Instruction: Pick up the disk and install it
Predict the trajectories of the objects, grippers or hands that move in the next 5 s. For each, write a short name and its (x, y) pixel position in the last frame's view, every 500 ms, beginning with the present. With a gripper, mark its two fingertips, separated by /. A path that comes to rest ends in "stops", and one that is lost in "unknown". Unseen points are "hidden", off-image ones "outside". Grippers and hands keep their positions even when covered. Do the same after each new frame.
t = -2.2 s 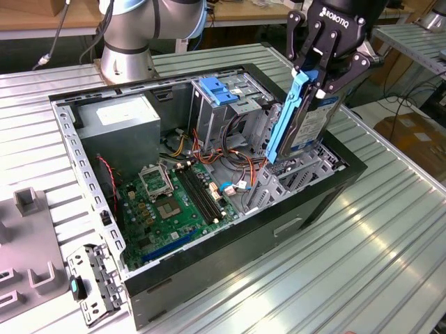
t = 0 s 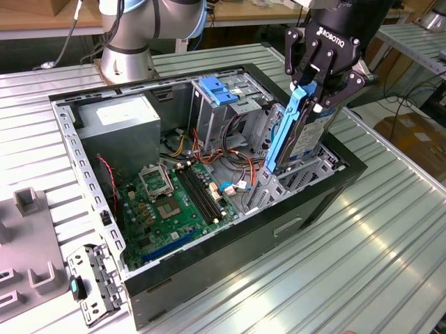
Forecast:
hard disk in blue caddy: (299, 129) (299, 129) (299, 129) (299, 129) (300, 128) (300, 130) (300, 131) (300, 132) (299, 134) (299, 135) (296, 141)
gripper: (294, 110)/(306, 121) (293, 112)/(305, 123) (293, 112)/(305, 123) (294, 110)/(306, 121) (295, 108)/(308, 120) (296, 109)/(309, 120) (296, 111)/(308, 122) (294, 114)/(307, 125) (294, 114)/(306, 125) (294, 115)/(306, 126) (292, 119)/(304, 130)

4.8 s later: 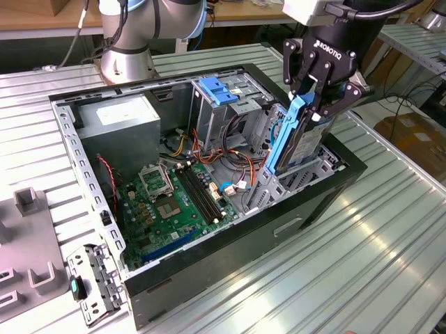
hard disk in blue caddy: (298, 136) (293, 148) (288, 160) (283, 173) (281, 177) stops
gripper: (293, 117)/(305, 128) (290, 122)/(302, 133) (288, 126)/(299, 137) (288, 126)/(299, 137) (285, 123)/(303, 140) (286, 132)/(296, 141) (288, 142)/(288, 142) (286, 146)/(286, 146) stops

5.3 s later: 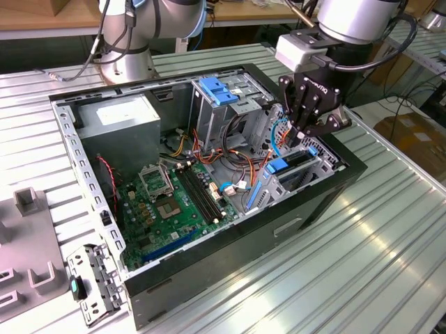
gripper: (291, 144)/(291, 144) (301, 139)/(301, 139) (302, 138)/(302, 139) (304, 138)/(304, 138) (307, 136)/(308, 136) (309, 136)/(309, 136) (312, 134)/(312, 134) (316, 132)/(316, 133) (319, 130)/(320, 130) (321, 126)/(321, 126) (320, 122)/(321, 122)

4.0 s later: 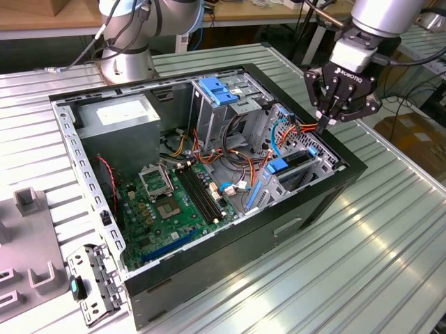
gripper: (319, 130)/(320, 130) (321, 126)/(321, 126) (320, 122)/(321, 122) (320, 122)/(321, 122) (321, 121)/(321, 122) (320, 120)/(325, 122) (317, 119)/(329, 122) (317, 120)/(328, 123) (316, 121)/(327, 124) (316, 123)/(327, 125) (319, 124)/(324, 125)

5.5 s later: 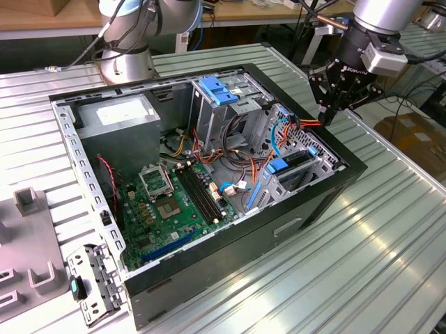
red and orange power cable: (293, 125) (293, 125) (291, 126) (287, 127) (287, 127) stops
gripper: (321, 121)/(325, 122) (321, 121)/(325, 122) (320, 122)/(324, 122) (316, 123)/(319, 124) (314, 124)/(318, 124) (314, 124)/(317, 125) stops

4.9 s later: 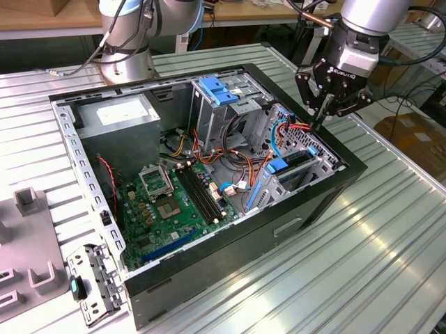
gripper: (311, 126)/(315, 127) (311, 126)/(315, 127) (311, 127)/(314, 128) (311, 127)/(314, 129) (310, 128)/(313, 130) (309, 129)/(311, 131) (306, 130)/(309, 132) (304, 131)/(307, 134) (301, 133)/(304, 135) (301, 136)/(304, 138) (302, 139)/(304, 142)

